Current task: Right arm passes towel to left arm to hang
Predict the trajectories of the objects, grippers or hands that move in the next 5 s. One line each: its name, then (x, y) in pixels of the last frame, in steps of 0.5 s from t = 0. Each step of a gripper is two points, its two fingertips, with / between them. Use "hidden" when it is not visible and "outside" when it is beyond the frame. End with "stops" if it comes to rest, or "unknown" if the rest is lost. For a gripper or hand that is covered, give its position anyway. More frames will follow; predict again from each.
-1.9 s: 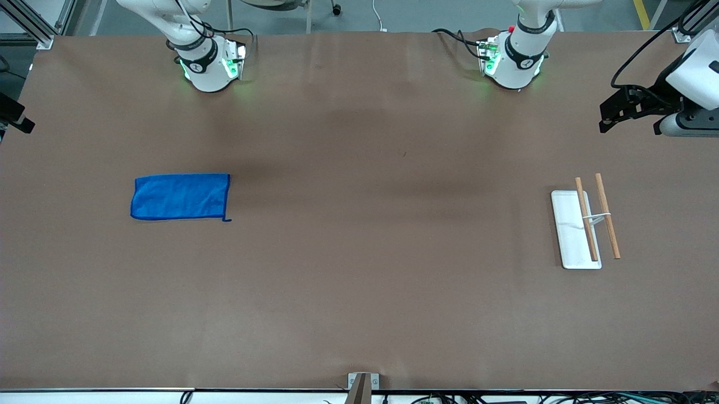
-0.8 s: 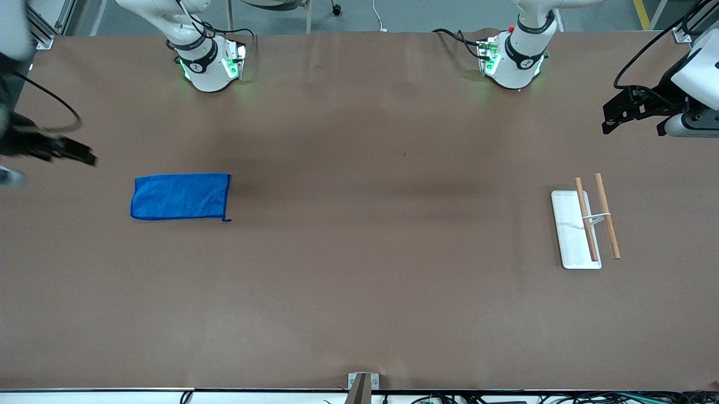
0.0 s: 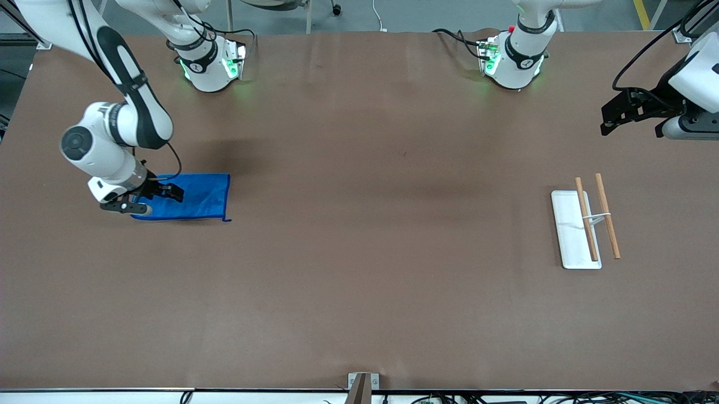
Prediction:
blue towel: (181, 196) (181, 196) (181, 196) (181, 196) (167, 200) (215, 206) (307, 193) (371, 166) (393, 150) (406, 146) (413, 149)
robot's left gripper: (604, 131)/(654, 133) (604, 131)/(654, 134) (601, 132)/(650, 135) (598, 134)/(647, 137) (596, 135)/(644, 138) (599, 134)/(642, 138) (553, 159)/(583, 166) (518, 171)/(527, 181) (489, 177)/(479, 187) (449, 172)/(429, 176) (434, 162)/(409, 163)
robot's right gripper: (150, 196)/(178, 199) (156, 197)/(181, 198) (161, 198)/(176, 199) (158, 193)/(159, 193) (137, 194)/(139, 194) (203, 204)/(204, 203) (307, 193)/(308, 192) (369, 163)/(370, 162) (393, 145)/(393, 145) (402, 144)/(402, 144) (412, 149)/(412, 149)

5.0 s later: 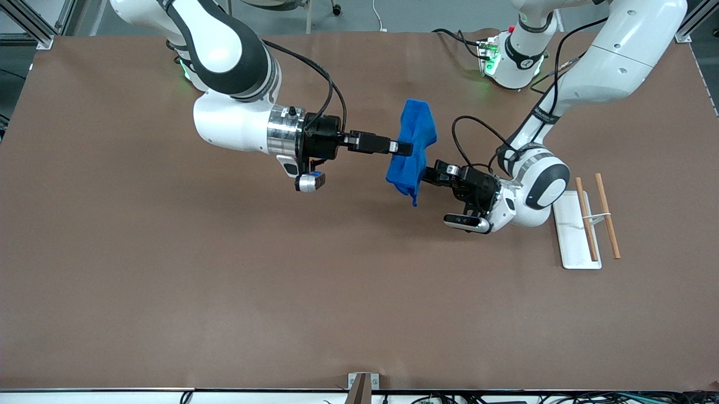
blue towel: (412, 149) (422, 151) (424, 157) (466, 169) (511, 181) (564, 192) (563, 202) (595, 210) (591, 206) (598, 210) (605, 213)
robot's left gripper: (434, 163)/(410, 164) (446, 157)/(432, 158) (454, 160)/(453, 160) (495, 165)/(494, 165) (544, 168)/(544, 168) (564, 181)/(565, 181) (594, 195)/(594, 195) (619, 203)/(620, 202) (616, 199)/(616, 198) (633, 204)/(634, 204) (645, 207)/(646, 207)
robot's right gripper: (412, 149)/(412, 149) (412, 149)/(412, 149) (408, 154)/(408, 154) (352, 180)/(363, 177) (218, 204)/(244, 208) (83, 214)/(115, 223) outside/(37, 169) outside/(26, 139) outside/(25, 138) outside/(19, 133) outside/(18, 141)

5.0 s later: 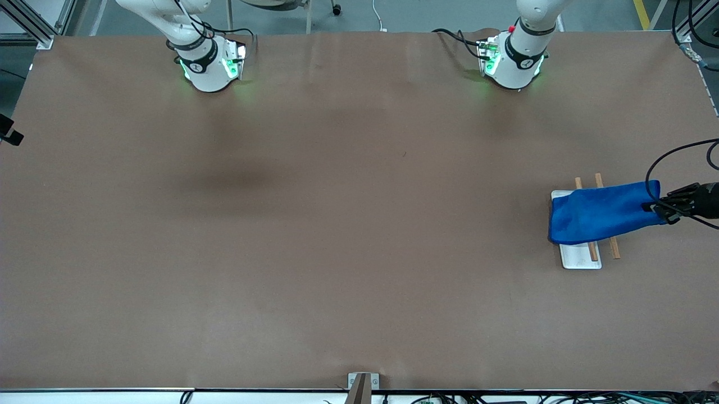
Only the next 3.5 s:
blue towel: (604, 213) (609, 212) (597, 213) (585, 214) stops
robot's left gripper: (644, 207)/(644, 207) (653, 208)/(653, 207) (654, 209)/(654, 208) (652, 216)/(664, 204) (662, 228)/(684, 213) (648, 216)/(682, 208) (630, 185)/(675, 181) (617, 131)/(670, 126)

